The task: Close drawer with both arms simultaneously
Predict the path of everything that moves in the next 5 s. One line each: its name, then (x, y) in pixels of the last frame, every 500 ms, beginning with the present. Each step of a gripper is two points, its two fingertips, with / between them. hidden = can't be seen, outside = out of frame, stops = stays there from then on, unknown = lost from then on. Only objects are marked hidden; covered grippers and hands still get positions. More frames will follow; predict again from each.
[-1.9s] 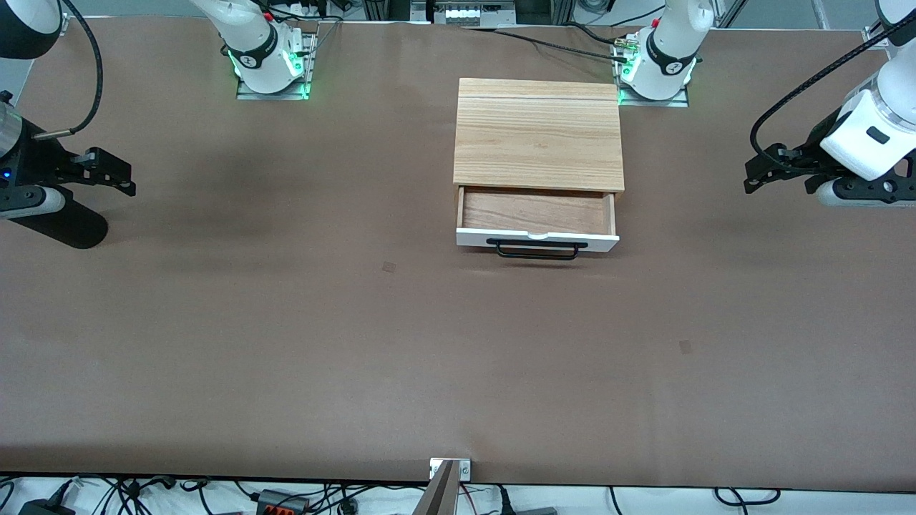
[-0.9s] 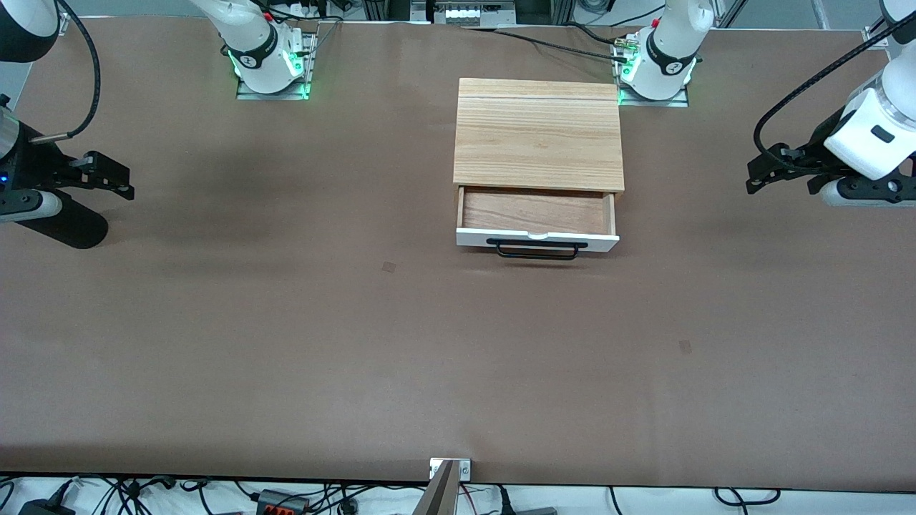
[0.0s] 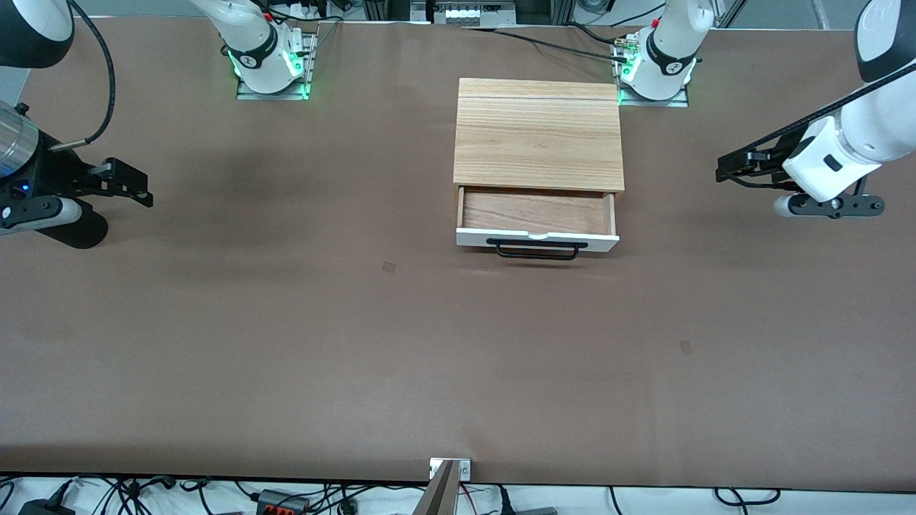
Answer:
robot's left gripper: (718, 176)/(769, 177) (681, 167)/(728, 179) (635, 207)/(676, 222) (585, 256)/(622, 271) (567, 264)/(596, 278) (575, 265)/(599, 276) (570, 265)/(593, 275) (568, 261)/(591, 271) (566, 252)/(588, 262) (563, 245)/(584, 254) (558, 232)/(579, 241)
robot's right gripper: (96, 213)/(150, 203) (113, 225)/(164, 214) (150, 250)/(197, 238) (244, 286)/(284, 272) (335, 291)/(371, 275) (401, 277)/(434, 261) (420, 281)/(453, 265) (440, 274)/(472, 259) (440, 258)/(471, 242) (439, 254)/(470, 238) (445, 246)/(475, 229)

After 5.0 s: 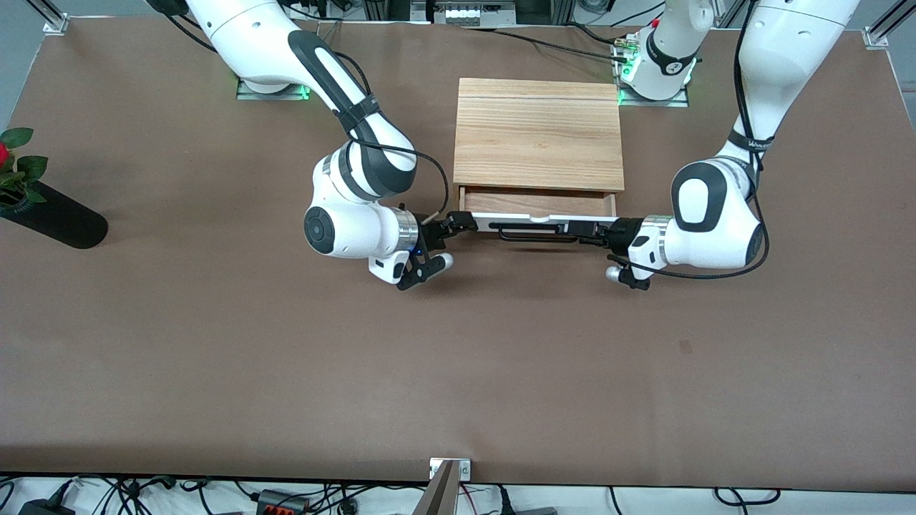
white-front wooden drawer with black handle: (537, 175) (537, 160) (537, 152) stops
robot's left gripper: (557, 230)/(579, 239) (555, 215)/(575, 224) (555, 206)/(576, 215) (556, 202)/(576, 212) (561, 204)/(581, 214) (607, 211)/(637, 229) (678, 214)/(720, 233) (740, 198)/(797, 208) (774, 208)/(834, 211) (751, 190)/(805, 193) (745, 185)/(800, 190)
robot's right gripper: (445, 245)/(475, 227) (447, 230)/(475, 210) (450, 223)/(478, 202) (452, 220)/(478, 199) (451, 221)/(477, 199) (431, 246)/(459, 224) (327, 274)/(357, 252) (210, 286)/(250, 266) (91, 266)/(140, 252) (81, 252)/(133, 239) (104, 229)/(156, 215)

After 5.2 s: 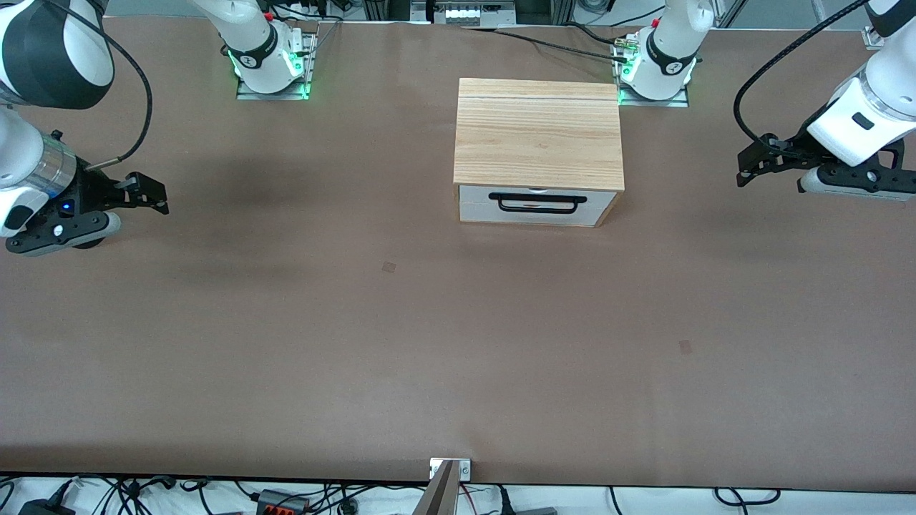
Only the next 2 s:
robot's right gripper: (114, 225)/(165, 210) (100, 229)/(154, 214) stops

